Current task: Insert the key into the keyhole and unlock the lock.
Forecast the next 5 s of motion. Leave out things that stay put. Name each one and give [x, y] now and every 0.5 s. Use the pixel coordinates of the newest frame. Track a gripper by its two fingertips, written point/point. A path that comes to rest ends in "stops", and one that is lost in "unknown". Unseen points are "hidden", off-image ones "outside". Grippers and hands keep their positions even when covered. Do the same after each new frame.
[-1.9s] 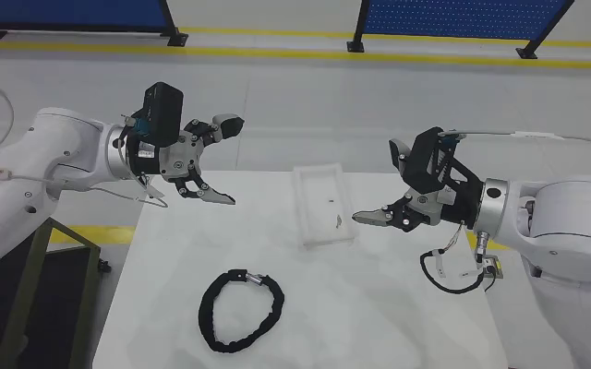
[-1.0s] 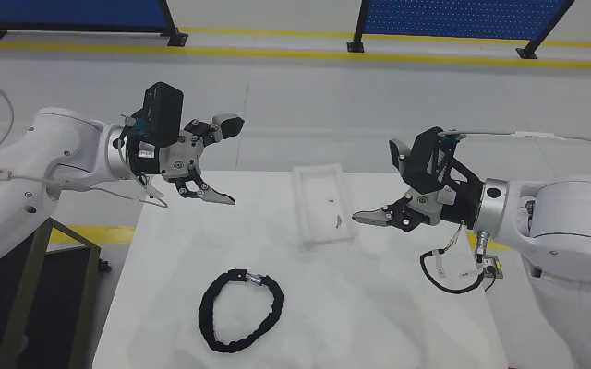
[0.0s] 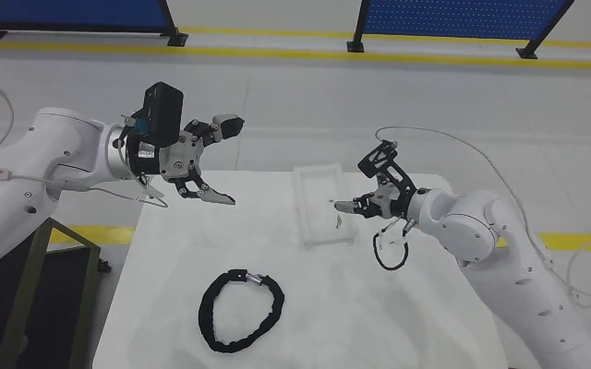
right gripper: [334, 205]/[355, 200] [321, 205]/[338, 200] [316, 205]/[331, 200] [314, 217]/[328, 213] [309, 223]/[321, 218] [313, 222]/[323, 218] [321, 220]/[329, 218] [328, 221]/[334, 219] [333, 221]/[336, 219] [340, 222]/[343, 220] [346, 223]/[349, 221]

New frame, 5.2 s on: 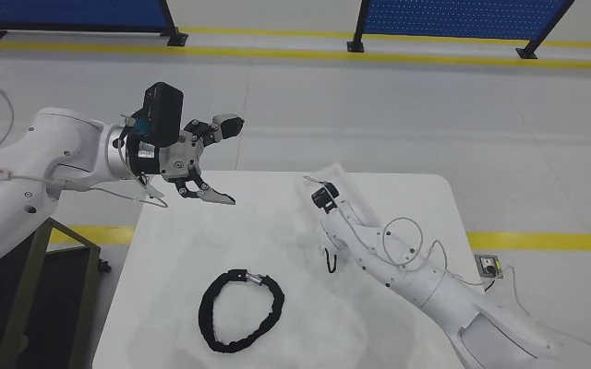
translucent plastic tray: [339, 203] [319, 201] [319, 198] [318, 197] [318, 197] [318, 197] [318, 197] [317, 198] [316, 199] [311, 195] [311, 196]
left gripper: [243, 121]/[235, 203] [243, 121]/[235, 203] [243, 121]/[235, 203] [249, 132]/[241, 210] [261, 154]/[256, 219] [268, 164]/[268, 217] [276, 167]/[279, 216] [284, 180]/[288, 224] [295, 179]/[301, 217] [297, 186]/[301, 223] [298, 188]/[301, 226]
right gripper: [347, 223]/[350, 221] [335, 214]/[338, 212] [336, 213]/[339, 211] [335, 212]/[338, 210] [334, 212]/[337, 210] [334, 212]/[337, 210] [334, 212]/[337, 210] [331, 214]/[334, 212] stops

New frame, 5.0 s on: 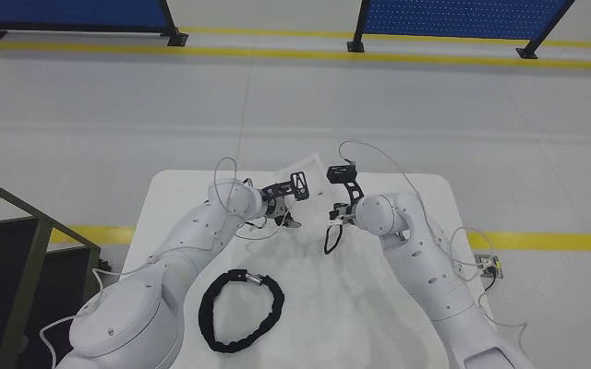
left gripper: [298, 188]/[301, 226] [296, 174]/[306, 213] [286, 163]/[295, 209] [283, 179]/[280, 231] [267, 218]/[254, 272] [254, 248]/[237, 300] [259, 251]/[239, 299] [263, 250]/[243, 297] [263, 250]/[243, 298] [262, 253]/[245, 300] [260, 266]/[249, 293]
right gripper: [330, 217]/[332, 214] [337, 213]/[339, 210] [336, 215]/[338, 212] [334, 222]/[337, 220] [342, 222]/[344, 220] stops

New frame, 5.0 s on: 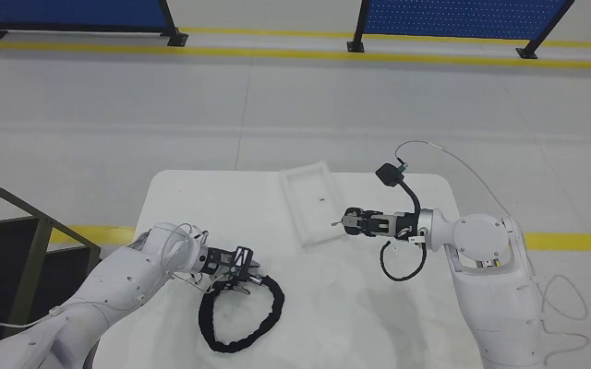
small metal key: [338, 222] [338, 222] [338, 222] [338, 233] [339, 246] [342, 241] [345, 232] [348, 222] [340, 223] stops
black chain lock: [240, 310] [241, 310] [253, 298] [278, 279] [307, 258] [315, 252] [317, 249] stops
left gripper: [260, 266]/[249, 293] [261, 274]/[259, 281] [278, 264]/[276, 271] [295, 252]/[293, 261] [312, 240]/[310, 250] [319, 235]/[317, 245] [324, 231]/[323, 242] [329, 228]/[328, 238] [329, 222]/[328, 232] stops
right gripper: [342, 222]/[344, 220] [342, 222]/[344, 220] [342, 222]/[344, 220] [342, 233]/[344, 230] [343, 246]/[345, 242] [346, 241]/[348, 237] [349, 232]/[351, 228] [352, 222]/[354, 220] [343, 224]/[344, 221] stops

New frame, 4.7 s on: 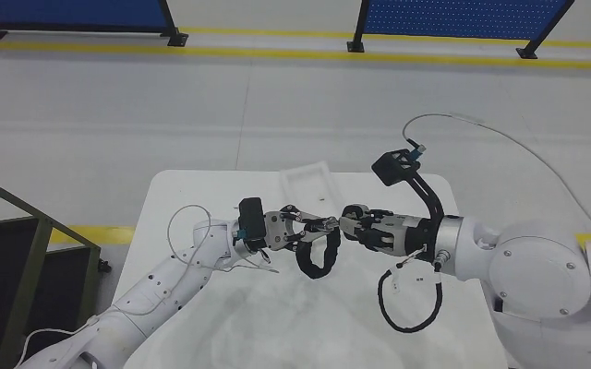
small metal key: [337, 221] [338, 221] [337, 220] [335, 218] [326, 206] [318, 200] [316, 203] [309, 207] [301, 211] stops
black chain lock: [318, 248] [318, 247] [317, 247] [315, 246] [312, 243] [311, 240] [301, 236] [296, 235] [295, 234] [298, 241] [299, 243]
left gripper: [331, 220]/[331, 231] [331, 220]/[331, 230] [331, 219]/[330, 229] [329, 218]/[328, 228] [323, 214]/[323, 225] [320, 212]/[320, 223] [304, 209]/[306, 220] [300, 211]/[302, 221] [299, 213]/[302, 223] stops
right gripper: [339, 223]/[340, 220] [340, 222]/[341, 220] [339, 220]/[341, 218] [336, 217]/[338, 214] [326, 206]/[328, 202] [318, 199]/[320, 195] [316, 201]/[318, 197] [308, 206]/[310, 202] [300, 210]/[302, 207] stops

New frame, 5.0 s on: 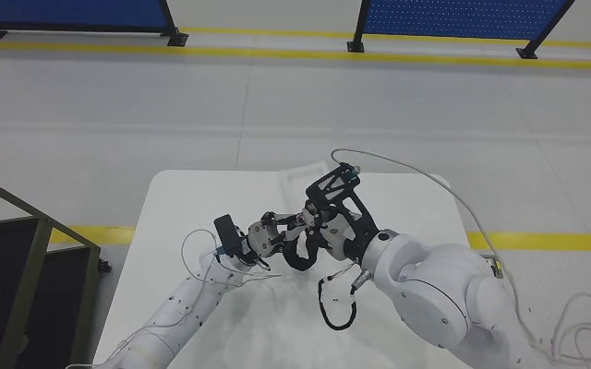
right gripper: [303, 214]/[305, 210] [304, 214]/[305, 210] [304, 214]/[306, 210] [303, 214]/[305, 210] [302, 216]/[304, 212] [302, 216]/[303, 213] [301, 217]/[303, 213] [302, 219]/[304, 215] [303, 221]/[305, 217] [294, 230]/[314, 212] [295, 249]/[324, 202]

